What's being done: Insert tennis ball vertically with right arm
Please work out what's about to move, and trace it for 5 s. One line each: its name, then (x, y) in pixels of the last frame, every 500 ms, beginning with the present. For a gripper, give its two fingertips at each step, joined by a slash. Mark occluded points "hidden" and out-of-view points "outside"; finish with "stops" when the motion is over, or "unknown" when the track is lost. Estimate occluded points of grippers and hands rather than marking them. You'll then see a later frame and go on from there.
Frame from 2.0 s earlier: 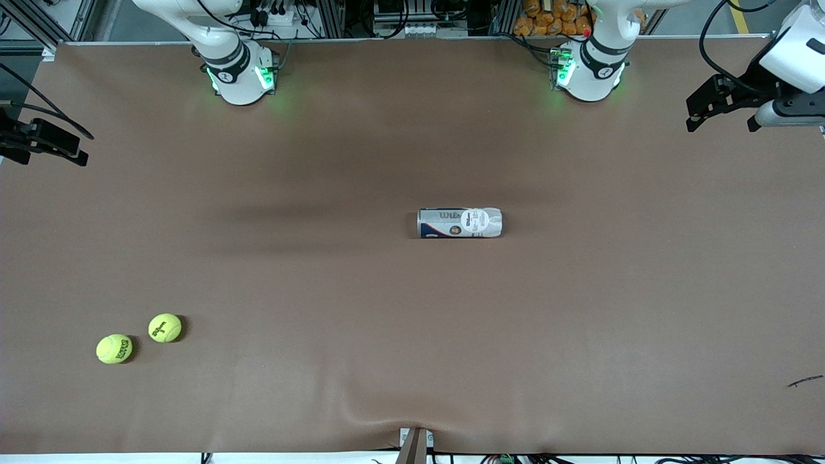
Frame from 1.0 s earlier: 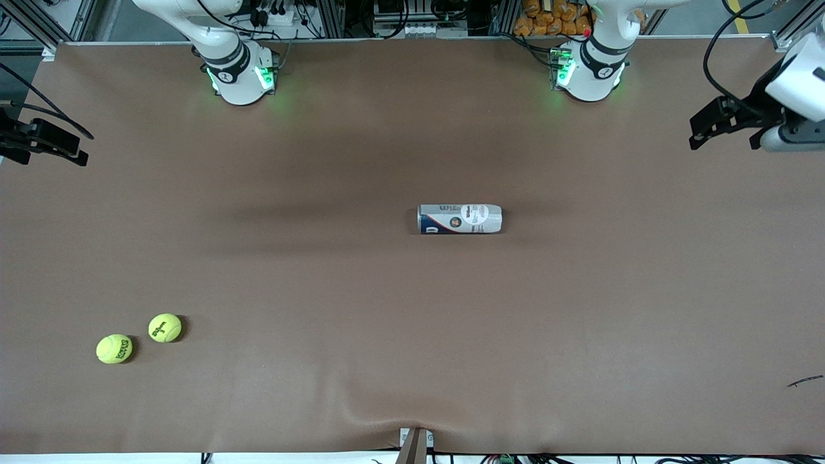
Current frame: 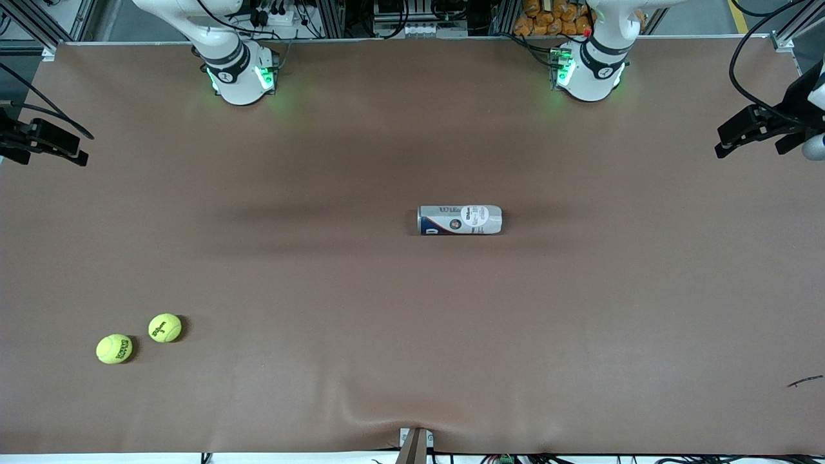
robot's left gripper: (719, 154)/(775, 149) (714, 153)/(770, 150) (700, 153)/(757, 151) (682, 156)/(738, 156) (626, 168)/(679, 174) (546, 164)/(594, 181) (485, 178)/(525, 200) (457, 186)/(491, 209) (438, 179)/(464, 204) (450, 184)/(464, 213) (456, 190)/(460, 222)

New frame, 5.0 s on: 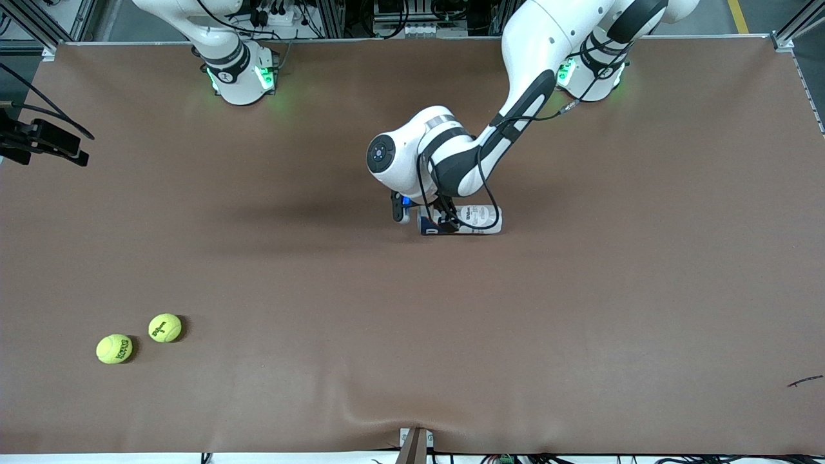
tennis ball can: (459, 220) (459, 220) (459, 220) (459, 221) (460, 221) (460, 222) (450, 219) (429, 227) (436, 259) (411, 273) (382, 284)
robot's left gripper: (456, 190)/(460, 222) (458, 195)/(461, 228) (453, 195)/(454, 227) (457, 202)/(457, 234) (459, 205)/(458, 235) (459, 210)/(459, 232) (450, 208)/(449, 231) (423, 215)/(422, 239) (435, 250)/(441, 276) (401, 274)/(410, 300) (375, 281)/(388, 306)
robot's right gripper: (32, 160)/(85, 161) (32, 160)/(85, 161) (32, 160)/(85, 161) (32, 160)/(85, 161) (32, 160)/(85, 161) (37, 164)/(90, 165) (92, 225)/(136, 226) (102, 284)/(145, 283) (130, 322)/(170, 315) (143, 327)/(180, 319) (149, 326)/(185, 318)

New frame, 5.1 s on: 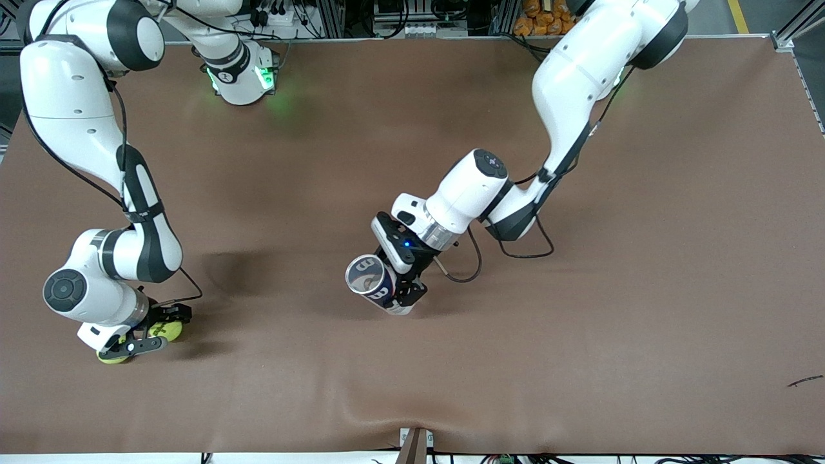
yellow tennis ball: (165, 327) (168, 333) (201, 321) (262, 301) (323, 287) (360, 274) (383, 266) (381, 273) (379, 280) stops
robot's right gripper: (150, 326)/(185, 319) (155, 330)/(180, 327) (191, 318)/(215, 318) (255, 292)/(280, 301) (325, 275)/(344, 292) (363, 262)/(381, 280) (383, 251)/(402, 267) (371, 250)/(398, 273) (308, 274)/(337, 294) (155, 310)/(194, 311) (81, 345)/(125, 335)

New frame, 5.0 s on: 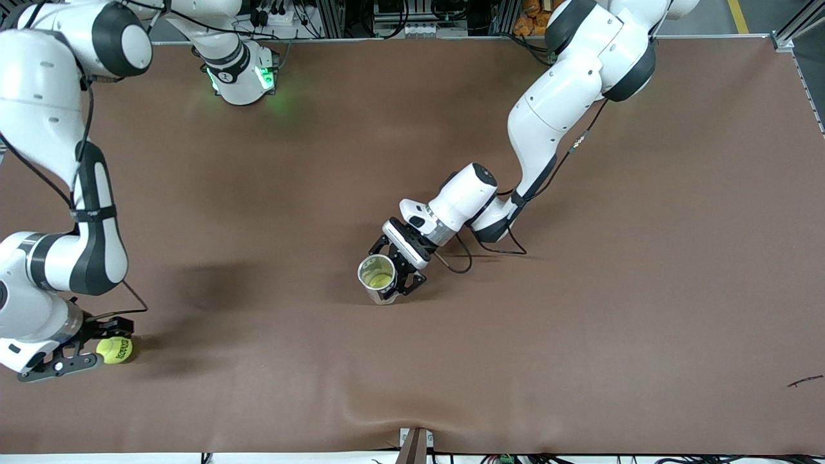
yellow tennis ball: (115, 348) (115, 348) (115, 348) (115, 349) (115, 351) (151, 324) (230, 284) (316, 265) (373, 267) stops
robot's right gripper: (82, 344)/(126, 335) (87, 355)/(129, 344) (90, 360)/(131, 348) (95, 356)/(134, 345) (102, 359)/(131, 350) (135, 332)/(163, 330) (224, 281)/(252, 289) (315, 247)/(334, 266) (374, 260)/(388, 282) (370, 263)/(383, 286) (366, 256)/(385, 288)

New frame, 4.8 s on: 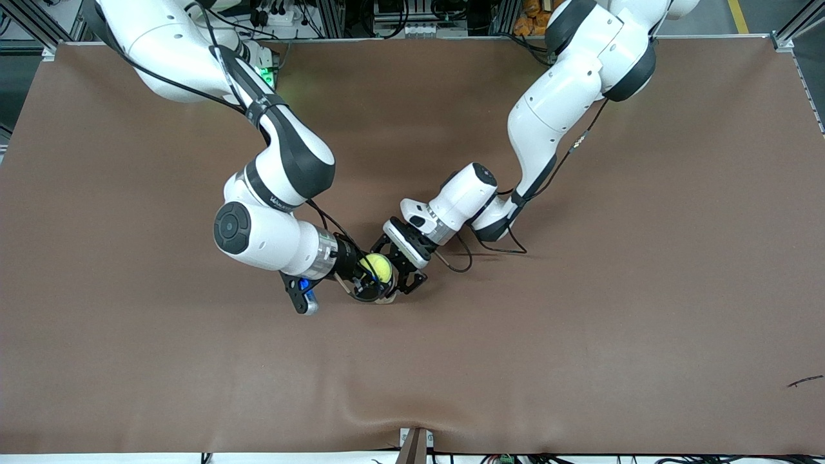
robot's left gripper: (367, 275)/(386, 297) (368, 274)/(387, 297) (368, 274)/(388, 298) (368, 274)/(388, 297) (369, 278)/(384, 296) (368, 278)/(382, 295) (367, 271)/(388, 296) (372, 268)/(395, 295) (394, 266)/(416, 292) (425, 277)/(449, 301) (492, 319)/(524, 340)
robot's right gripper: (368, 259)/(385, 286) (365, 257)/(384, 289) (365, 258)/(384, 290) (373, 264)/(387, 300) (376, 272)/(391, 306) (371, 273)/(387, 306) (327, 290)/(347, 321) (233, 273)/(268, 291) (129, 242)/(171, 246) (49, 180)/(98, 182) (31, 151)/(82, 152)

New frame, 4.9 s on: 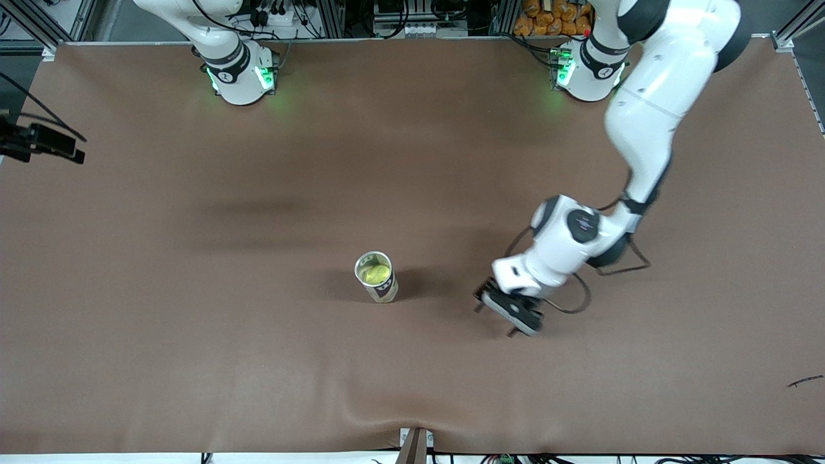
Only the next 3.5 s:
robot's left gripper: (480, 313)/(511, 335) (552, 329)/(589, 348) (645, 309)/(692, 324) (722, 268)/(779, 277) (744, 224)/(804, 222) (762, 221)/(822, 216) (726, 195)/(784, 186) (709, 171)/(764, 162)
robot's right gripper: (32, 156)/(82, 157) (24, 127)/(76, 131) (21, 127)/(74, 131) (15, 137)/(69, 141) (9, 152)/(64, 155) stops

